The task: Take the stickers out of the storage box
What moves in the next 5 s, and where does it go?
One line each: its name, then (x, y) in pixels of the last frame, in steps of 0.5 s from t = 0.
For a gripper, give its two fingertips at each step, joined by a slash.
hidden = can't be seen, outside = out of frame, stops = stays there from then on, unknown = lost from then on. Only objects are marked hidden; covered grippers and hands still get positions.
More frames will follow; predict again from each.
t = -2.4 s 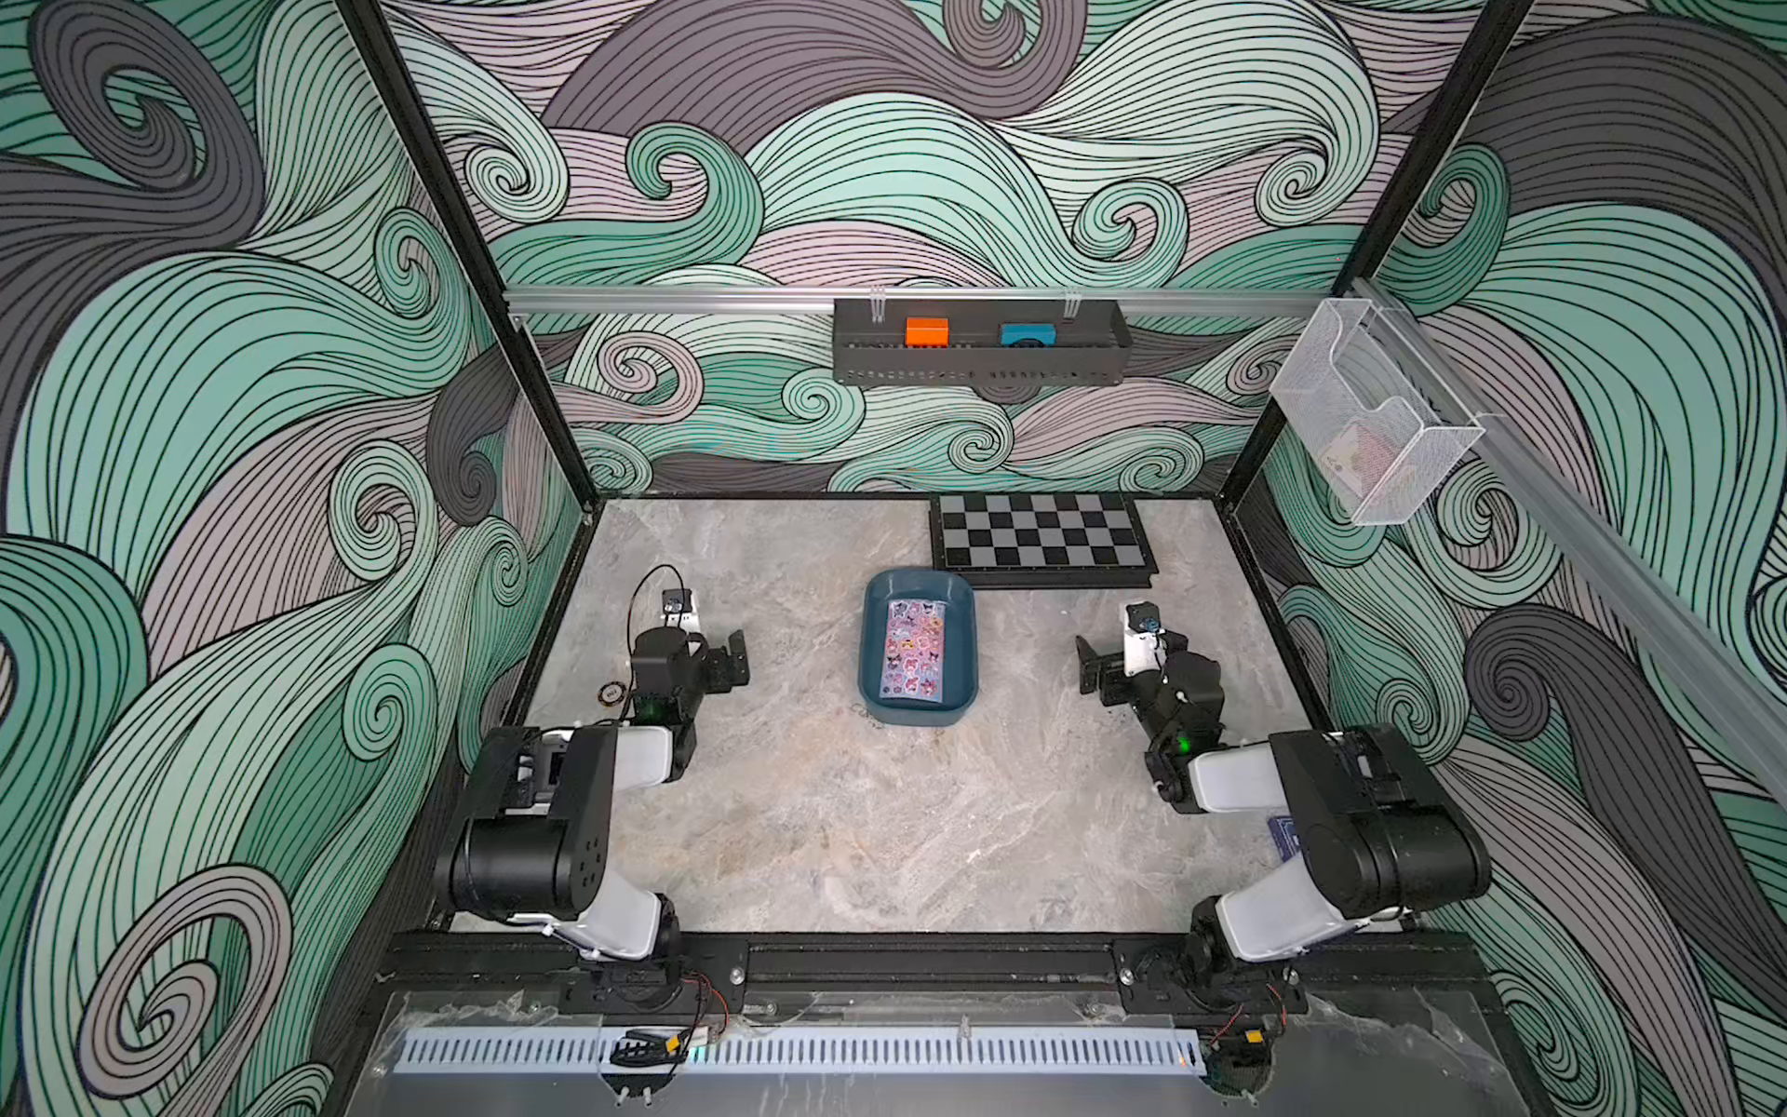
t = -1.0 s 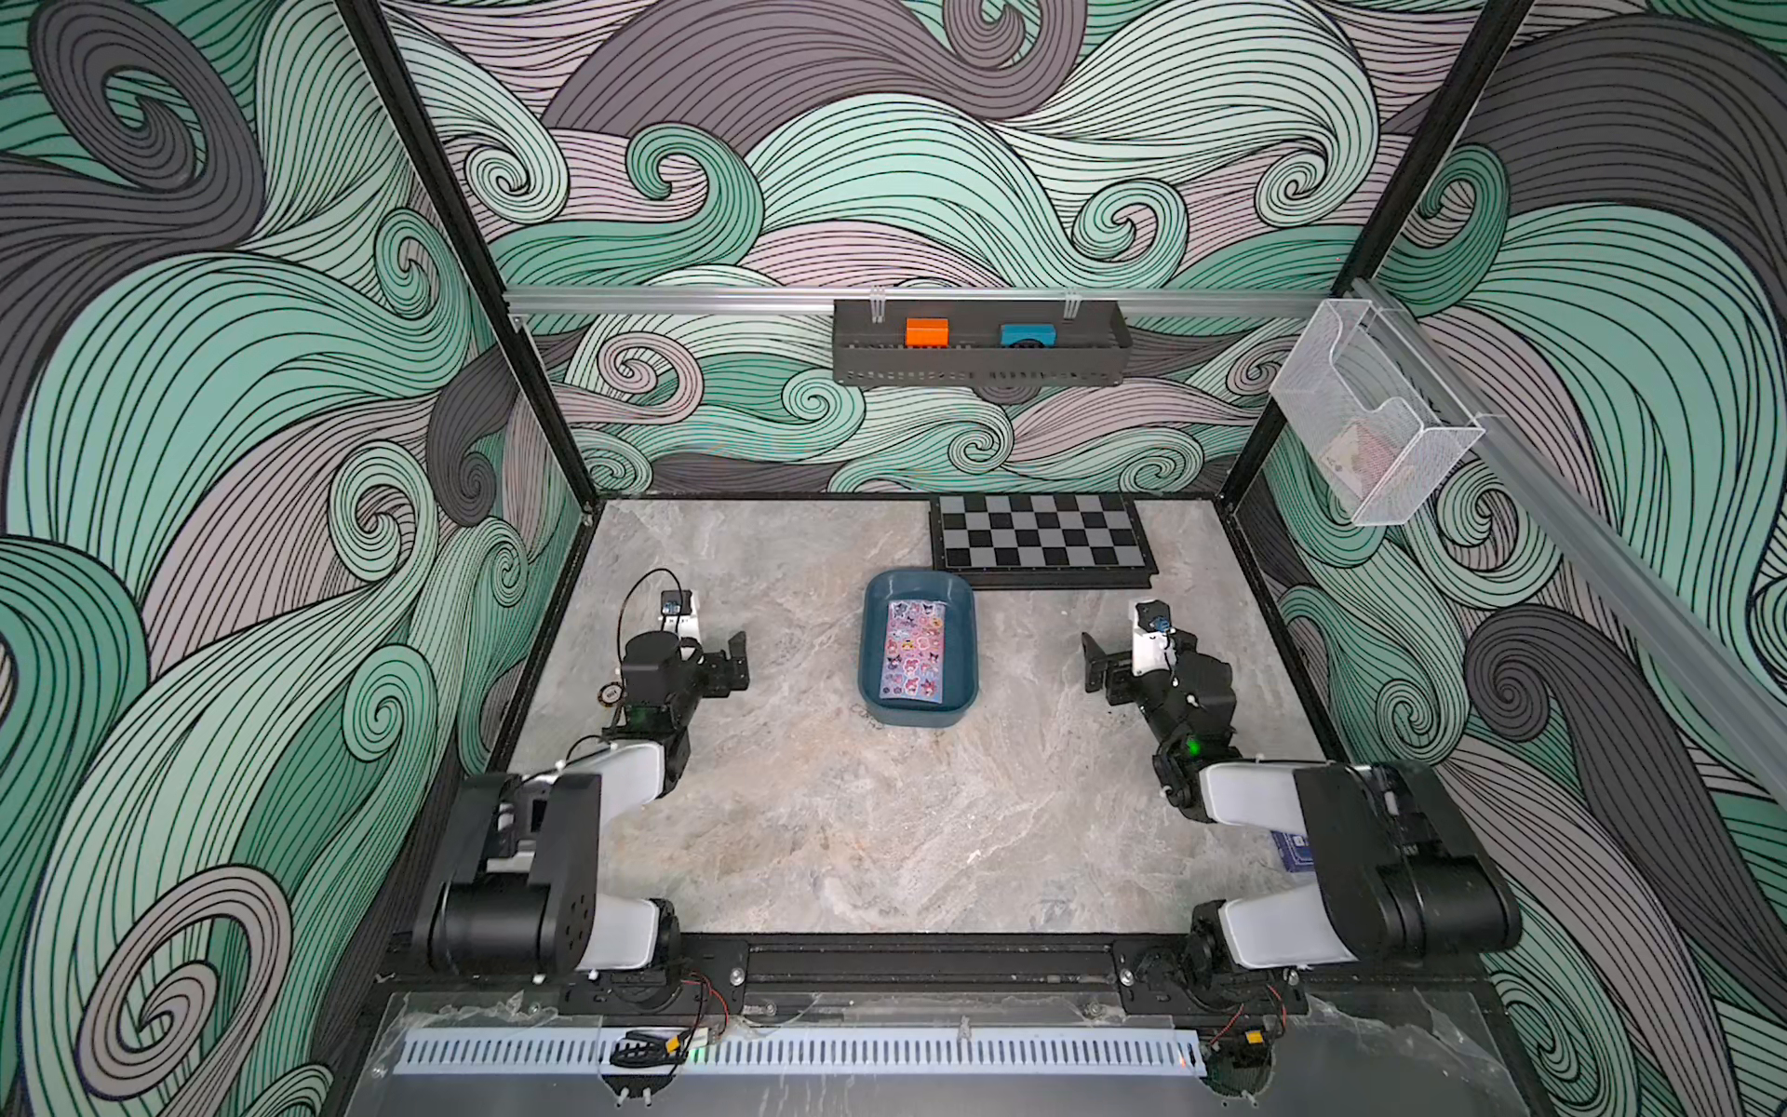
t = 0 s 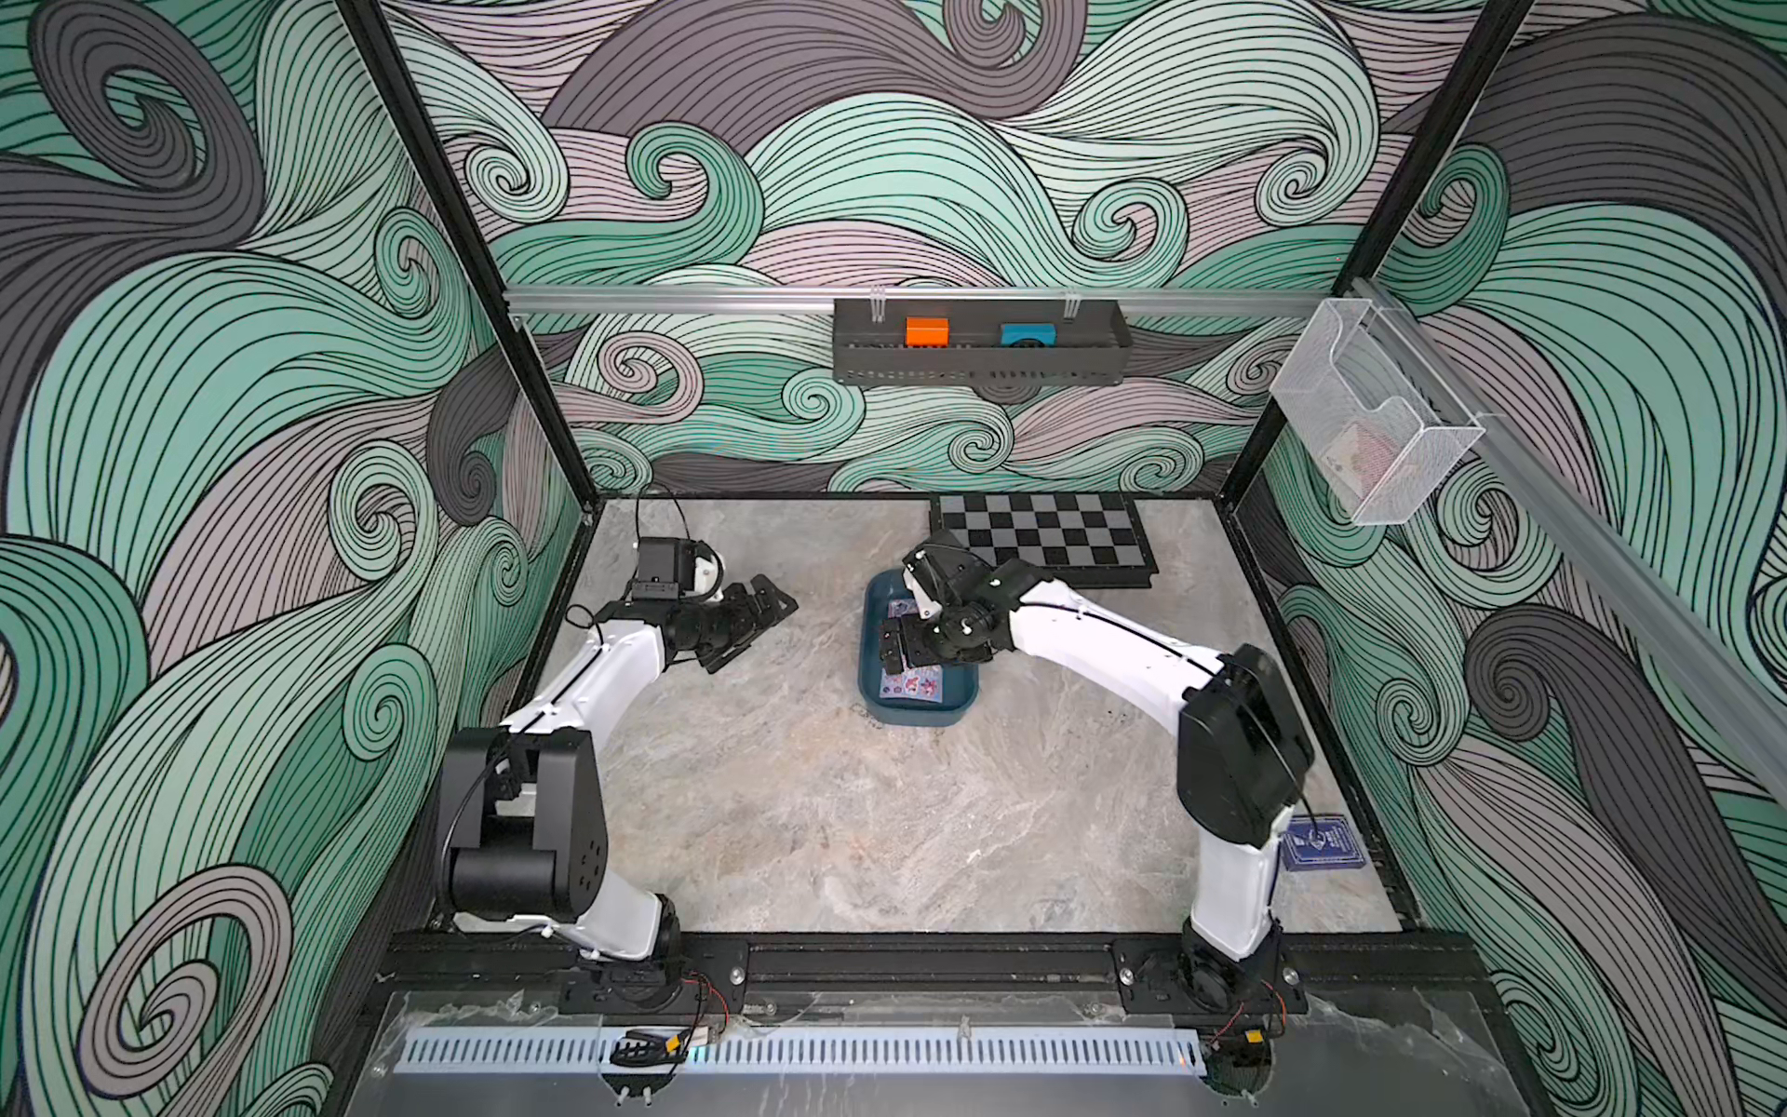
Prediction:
teal storage box: (919, 645) (919, 645) (997, 667) (1065, 674) (1106, 679) stops
pink and blue sticker sheet: (913, 648) (913, 648) (980, 676) (1046, 683) (1086, 687) (1083, 687) (1082, 687) (1089, 685) (1093, 682) (1089, 655) (1069, 631)
left gripper: (754, 642)/(799, 603) (821, 667)/(860, 637) (907, 662)/(935, 639) (970, 658)/(1005, 636) (980, 656)/(1022, 639) (870, 618)/(909, 595) (827, 603)/(866, 576) (831, 605)/(870, 579) (835, 606)/(871, 581) (873, 604)/(901, 584) (949, 620)/(972, 605)
right gripper: (891, 673)/(885, 628) (907, 670)/(902, 628) (997, 684)/(994, 645) (1046, 688)/(1046, 647) (1063, 673)/(1069, 640) (1055, 676)/(1063, 643) (1052, 677)/(1057, 645) (1070, 668)/(1072, 645) (1079, 665)/(1079, 647) (1076, 639)/(1076, 628) (1058, 619)/(1058, 610)

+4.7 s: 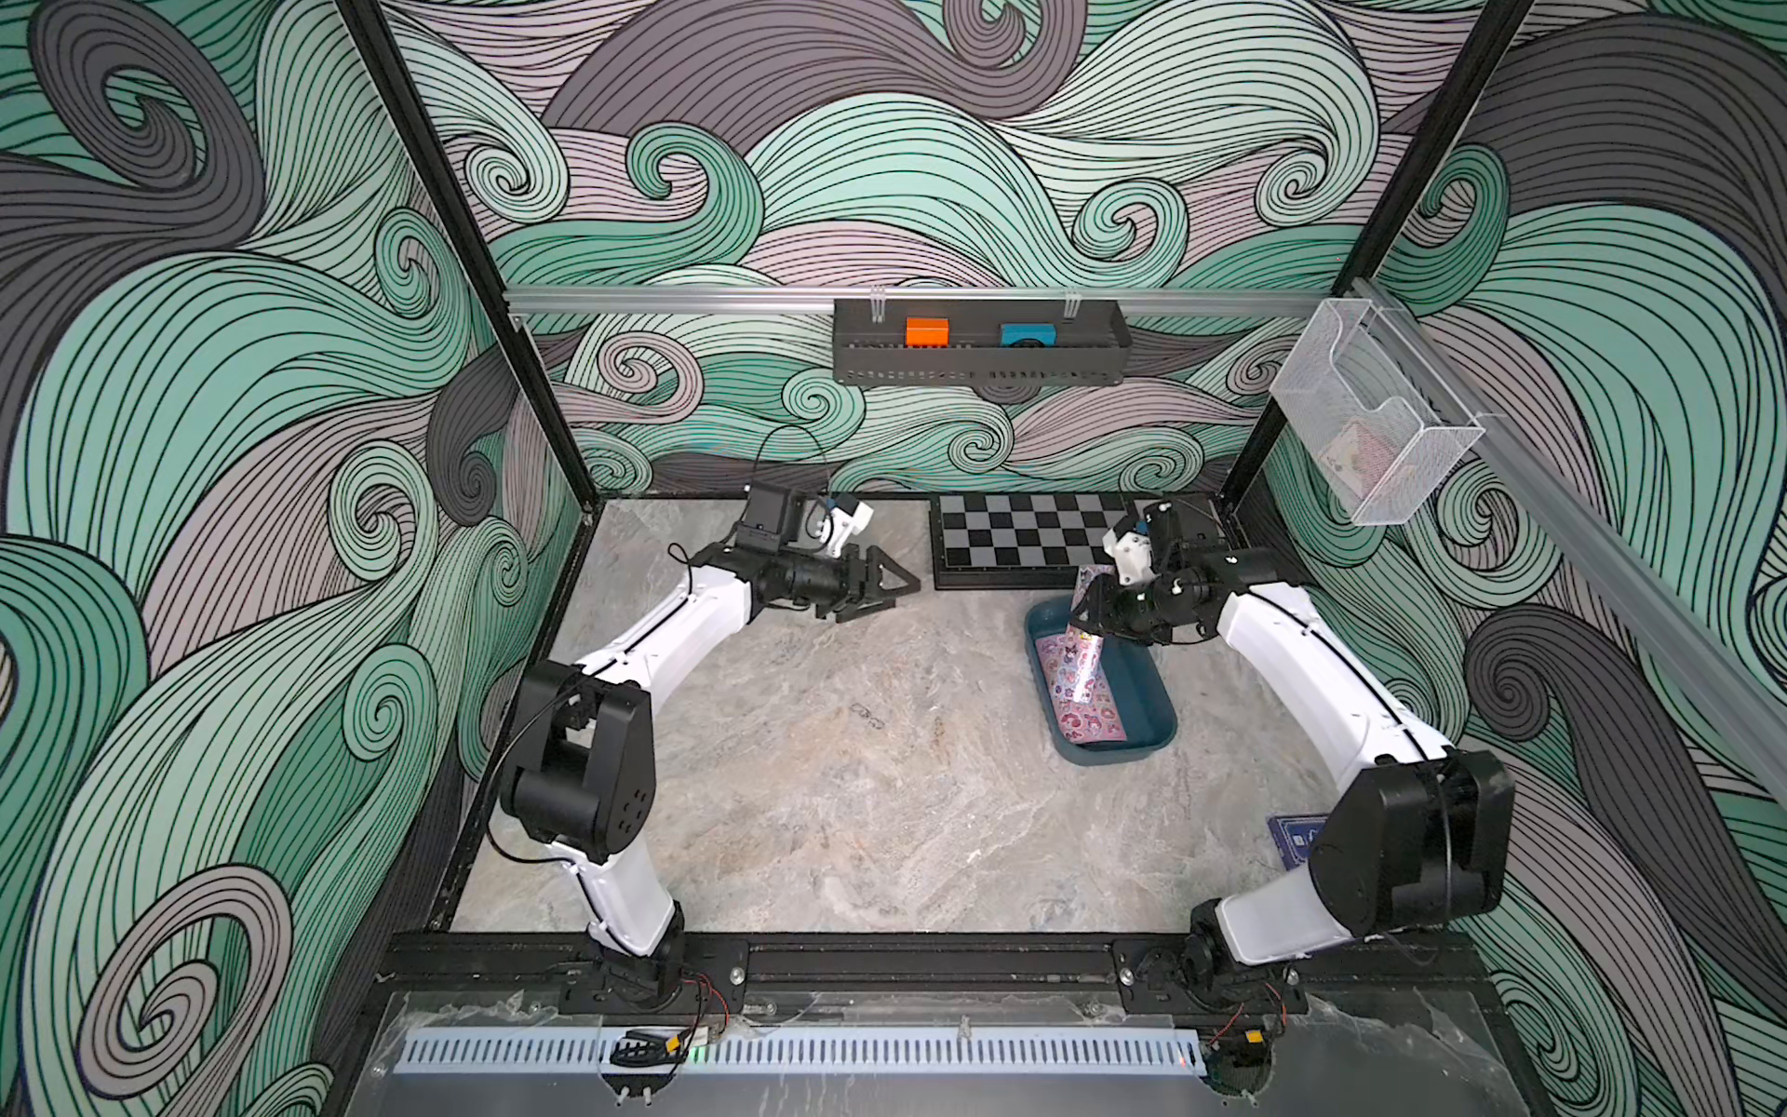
pink and blue sticker sheet: (1086, 637) (1058, 627) (1044, 619) (1041, 612) (1035, 609) (1028, 606) (1014, 600) (974, 582) (984, 564) stops
left gripper: (896, 603)/(921, 586) (985, 631)/(1005, 617) (1016, 639)/(1034, 628) (1012, 636)/(1031, 625) (1005, 631)/(1026, 620) (999, 629)/(1019, 619) (984, 625)/(999, 616) (965, 603)/(976, 597) stops
right gripper: (1072, 623)/(1072, 614) (1049, 616)/(1049, 607) (1032, 607)/(1032, 599) (1028, 599)/(1028, 591) (1025, 596)/(1025, 588) (1021, 593)/(1021, 585) (1018, 588)/(1018, 580) (997, 582)/(997, 571) (980, 574)/(980, 563) (990, 570)/(990, 562) (996, 585)/(996, 579)

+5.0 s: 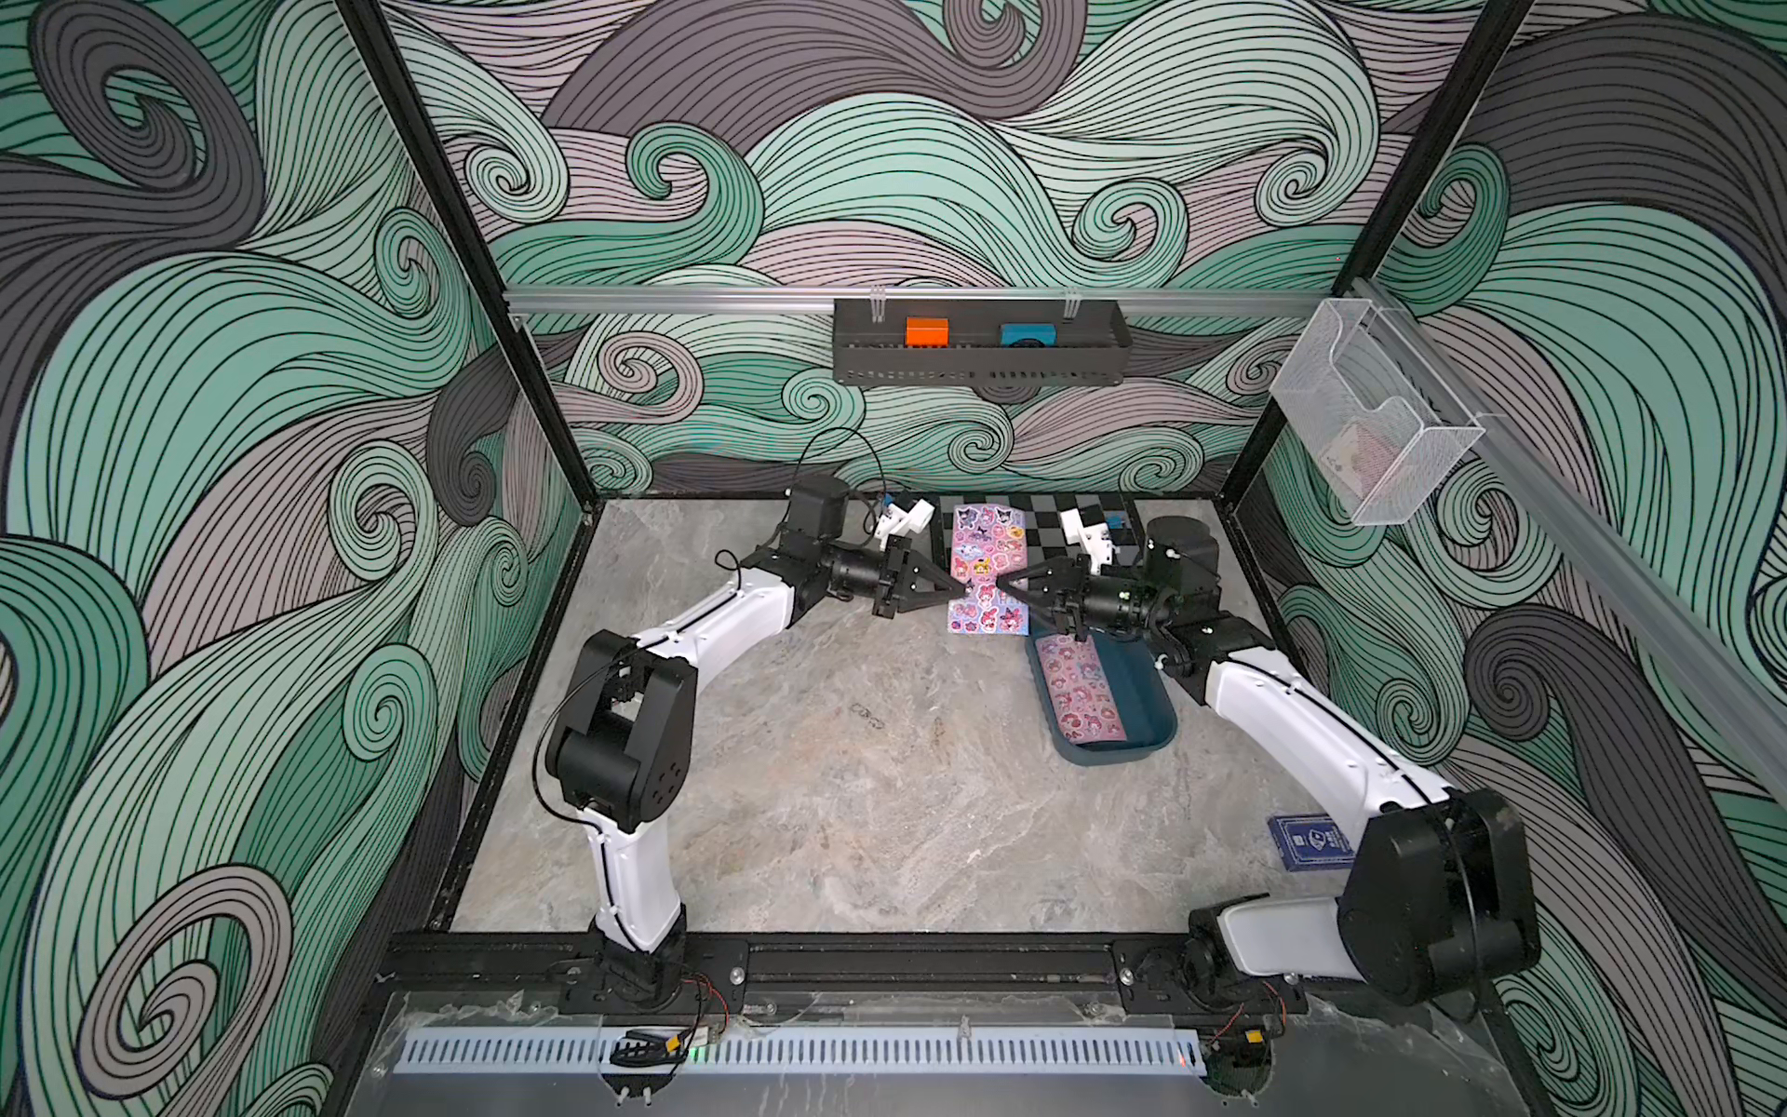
pink and blue sticker sheet: (986, 570) (961, 587) (844, 629) (754, 655) (750, 665) (716, 679) stops
left gripper: (963, 595)/(969, 589) (931, 605)/(941, 596) (791, 616)/(805, 596) (756, 590)/(773, 570) (751, 592)/(768, 573) (751, 592)/(768, 575) (751, 592)/(767, 574) (749, 595)/(764, 574) (746, 600)/(762, 578) (802, 603)/(821, 582) (867, 606)/(888, 589)
right gripper: (997, 584)/(997, 578) (968, 604)/(968, 598) (835, 647)/(835, 642) (745, 663)/(745, 657) (754, 677)/(754, 669) (724, 693)/(724, 686) (695, 692)/(696, 681) (744, 672)/(744, 655) (816, 642)/(811, 620) (1012, 633)/(1006, 611) (1055, 654)/(1052, 630)

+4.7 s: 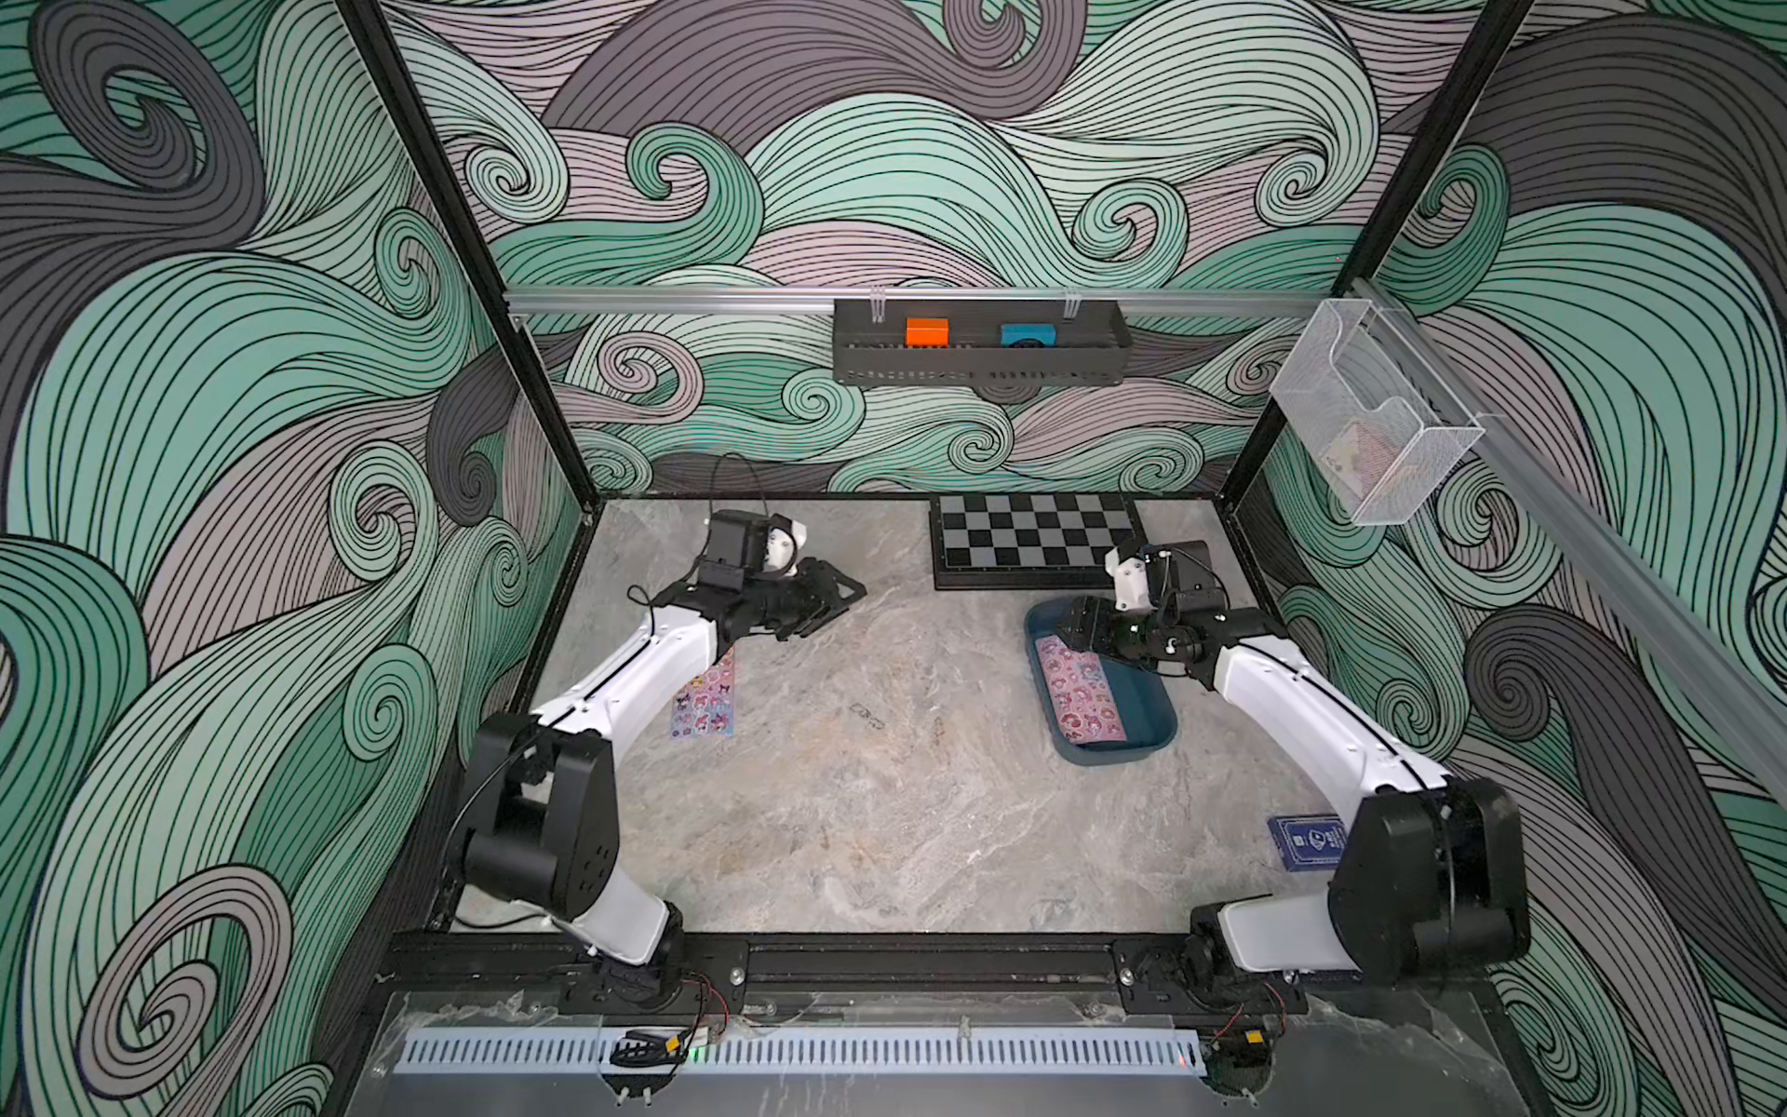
left gripper: (846, 609)/(866, 589) (885, 603)/(907, 589) stops
right gripper: (1064, 645)/(1058, 623) (1047, 662)/(1047, 637) (1047, 676)/(1050, 645) (1048, 677)/(1052, 645) (1049, 678)/(1054, 645) (1050, 679)/(1055, 645) (1061, 679)/(1061, 651) (1047, 672)/(1049, 641) (1046, 681)/(1047, 646) (1058, 677)/(1058, 648) (1044, 681)/(1041, 648)

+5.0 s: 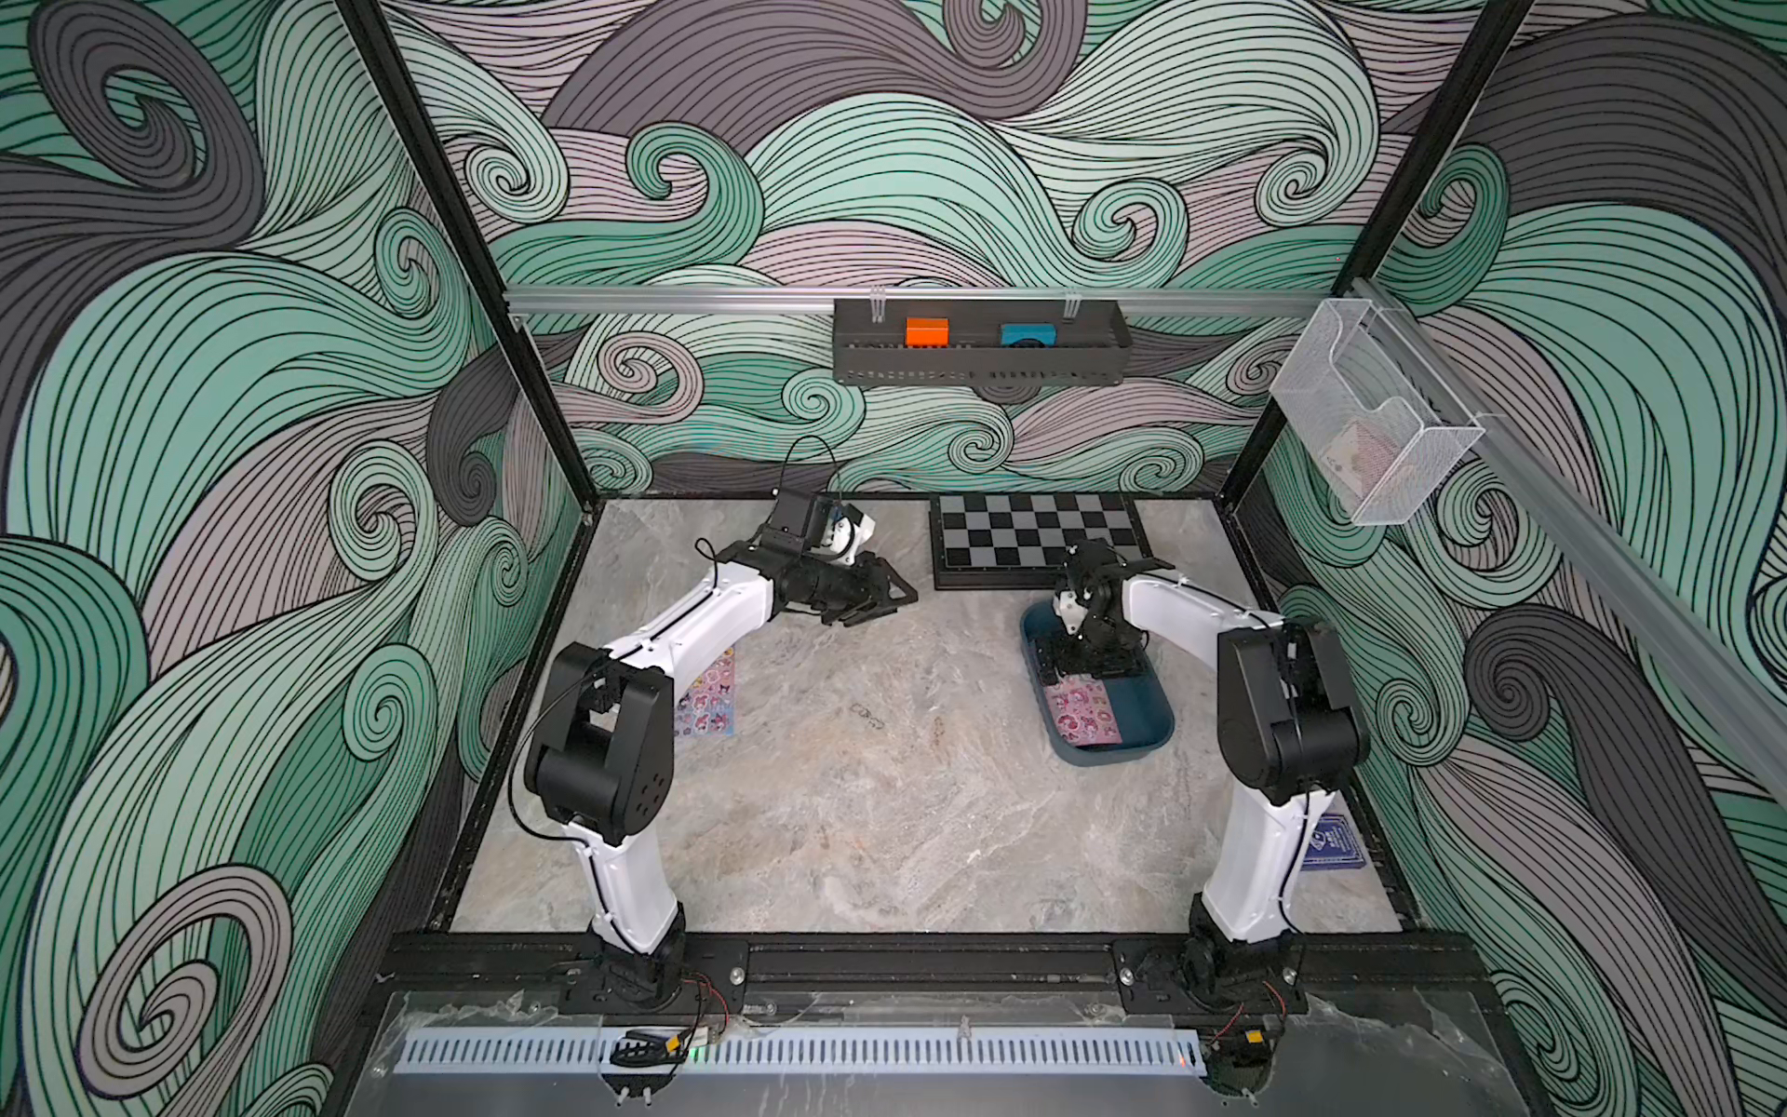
pink sticker sheet: (1075, 690) (1086, 687) (1094, 683) (1094, 676) (1090, 673) (1091, 666) (1085, 628) (1069, 613) (1060, 618) (1058, 620) (1033, 606)
left gripper: (896, 609)/(919, 598) (896, 609)/(919, 598) (896, 609)/(919, 598) (896, 609)/(919, 598) (896, 609)/(920, 598) (905, 607)/(928, 596) (961, 616)/(981, 607) (1006, 633)/(1025, 621) (1020, 645)/(1039, 633) (1030, 653)/(1050, 645) (1012, 644)/(1031, 633)
right gripper: (1044, 681)/(1041, 648) (1064, 679)/(1064, 653) (1078, 669)/(1078, 649) (1080, 660)/(1082, 646) (1076, 656)/(1079, 645) (1077, 650)/(1079, 638) (1071, 617)/(1072, 607) (1057, 604)/(1058, 596) (1048, 608)/(1051, 598) (1044, 606)/(1047, 595) (1040, 597)/(1042, 585)

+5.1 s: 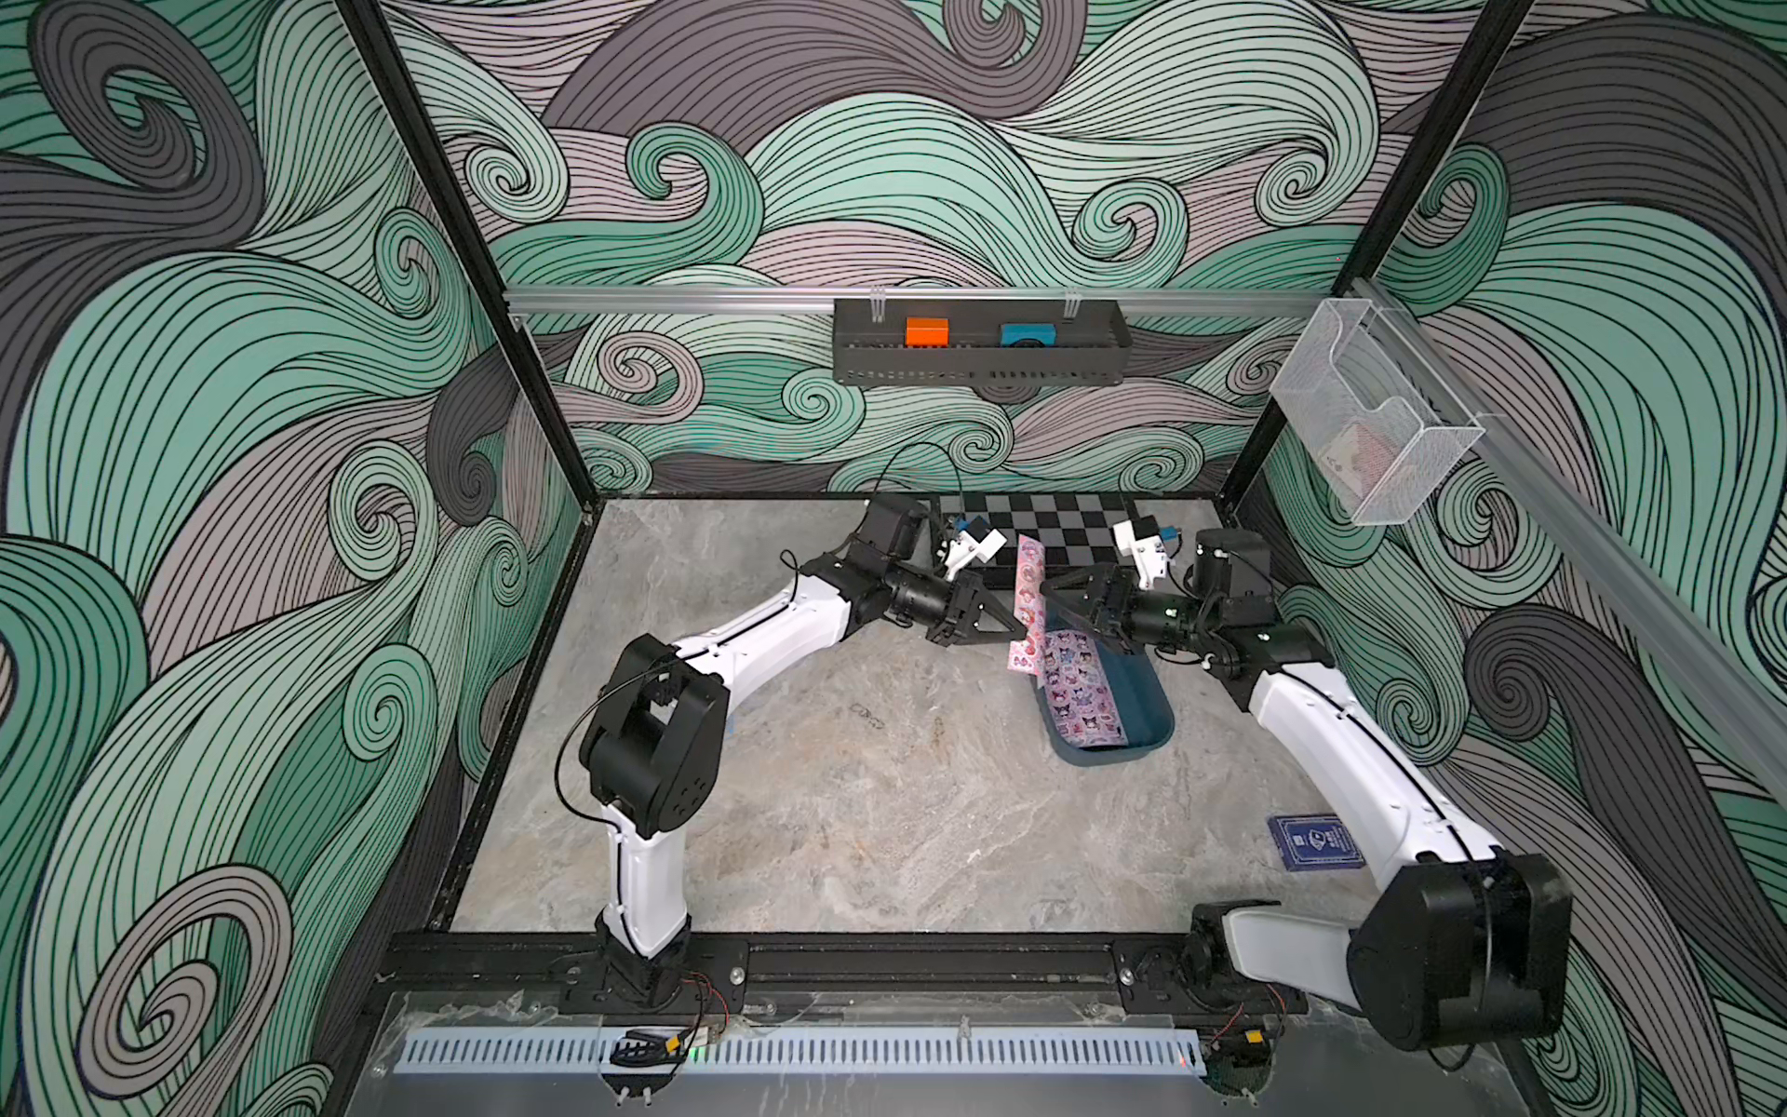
pink sticker sheet: (1028, 603) (1006, 576) (988, 566) (986, 560) (983, 567) (981, 576) (888, 603) (796, 662) (818, 679) (802, 680) (786, 680)
left gripper: (1008, 642)/(1028, 631) (993, 609)/(1009, 604) (977, 600)/(988, 594) (963, 600)/(972, 592) (956, 603)/(967, 596) (946, 614)/(962, 604) (847, 615)/(864, 598) (759, 606)/(779, 586) stops
right gripper: (1039, 595)/(1041, 584) (1012, 569)/(1014, 561) (994, 557)/(994, 548) (992, 560)/(992, 552) (991, 586)/(991, 580) (996, 596)/(996, 591) (894, 631)/(894, 623) (801, 690)/(801, 681) (835, 698)/(835, 690) (821, 700)/(821, 691) (807, 702)/(807, 692)

